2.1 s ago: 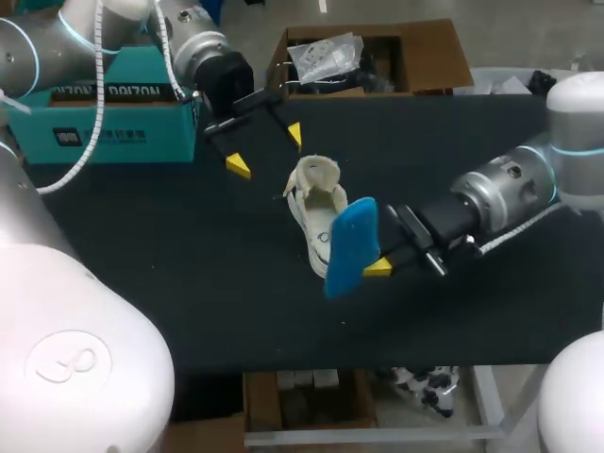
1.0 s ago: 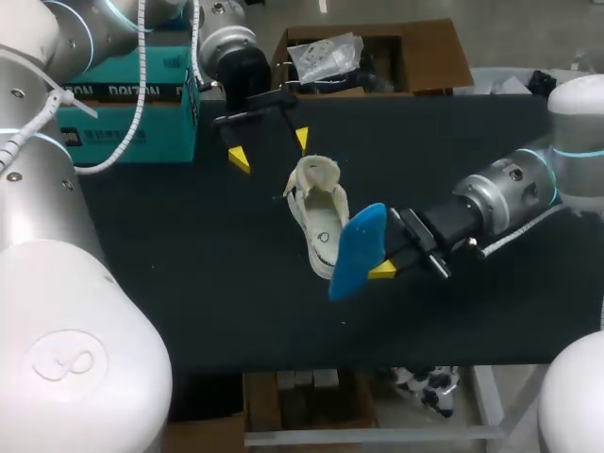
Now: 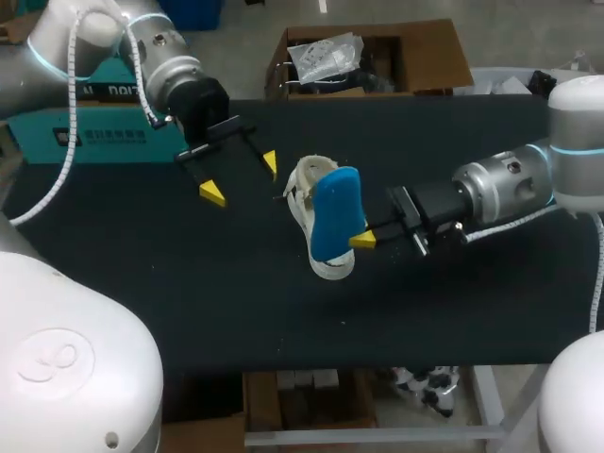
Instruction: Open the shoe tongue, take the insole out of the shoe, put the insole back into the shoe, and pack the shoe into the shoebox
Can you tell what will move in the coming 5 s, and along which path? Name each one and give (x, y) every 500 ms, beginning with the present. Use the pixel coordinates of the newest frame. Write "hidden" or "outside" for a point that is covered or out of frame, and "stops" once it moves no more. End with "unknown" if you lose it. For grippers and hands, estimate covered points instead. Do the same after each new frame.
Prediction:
blue and white insole: (338, 214) (335, 207) (332, 210) (332, 213) (332, 217) (332, 219) (333, 217) (334, 215) (331, 216) (327, 216) (325, 217)
robot's left gripper: (247, 178) (251, 203) (262, 207) (279, 205) (281, 203) (289, 209) (291, 208) (289, 211) (304, 208) (305, 210) (308, 213)
robot's right gripper: (357, 240) (352, 232) (349, 230) (343, 228) (343, 226) (348, 229) (348, 229) (352, 224) (349, 223) stops

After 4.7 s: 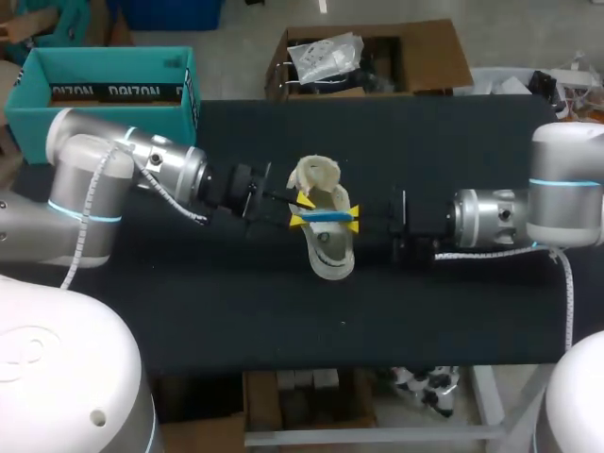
robot's right gripper: (346, 223) (345, 225) (347, 224) (347, 229) (347, 231) (339, 233) (339, 233) (341, 230) (342, 232) (342, 230) (337, 231)

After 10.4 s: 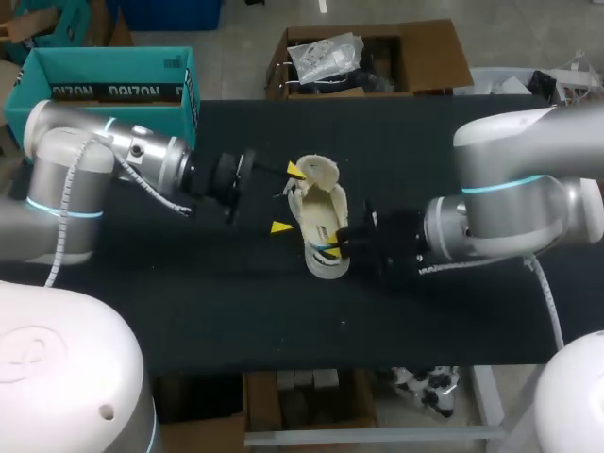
robot's left gripper: (293, 199) (272, 184) (266, 174) (264, 161) (264, 161) (264, 162) (264, 162) (264, 170) (282, 185) (289, 186) (288, 208)
robot's right gripper: (331, 247) (331, 246) (330, 226) (314, 242) (314, 244) (323, 250) (316, 243) (351, 233) (386, 216) (423, 203) (440, 202)

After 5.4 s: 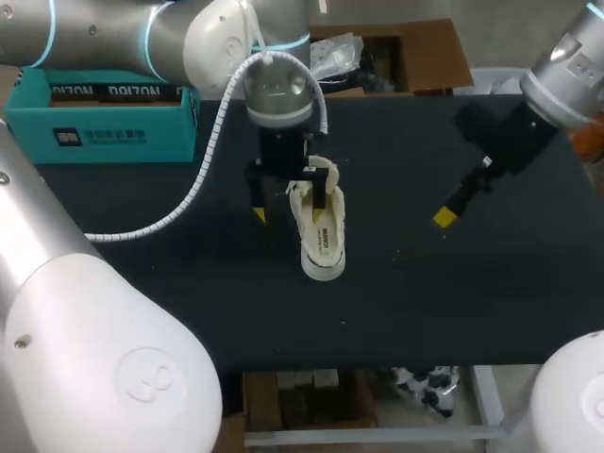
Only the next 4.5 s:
blue and white insole: (320, 222) (320, 222) (320, 222) (321, 219) (316, 205) (306, 150) (266, 92) (203, 70) (133, 45) (99, 68)
white sneaker: (319, 218) (319, 218) (319, 218) (320, 215) (316, 202) (306, 146) (268, 87) (205, 62) (135, 38) (100, 62)
robot's left gripper: (289, 211) (290, 212) (293, 213) (297, 207) (300, 191) (294, 126) (263, 54) (191, 30) (117, 2) (86, 32)
robot's right gripper: (451, 207) (450, 201) (453, 200) (457, 203) (468, 203) (469, 202) (468, 201) (456, 189) stops

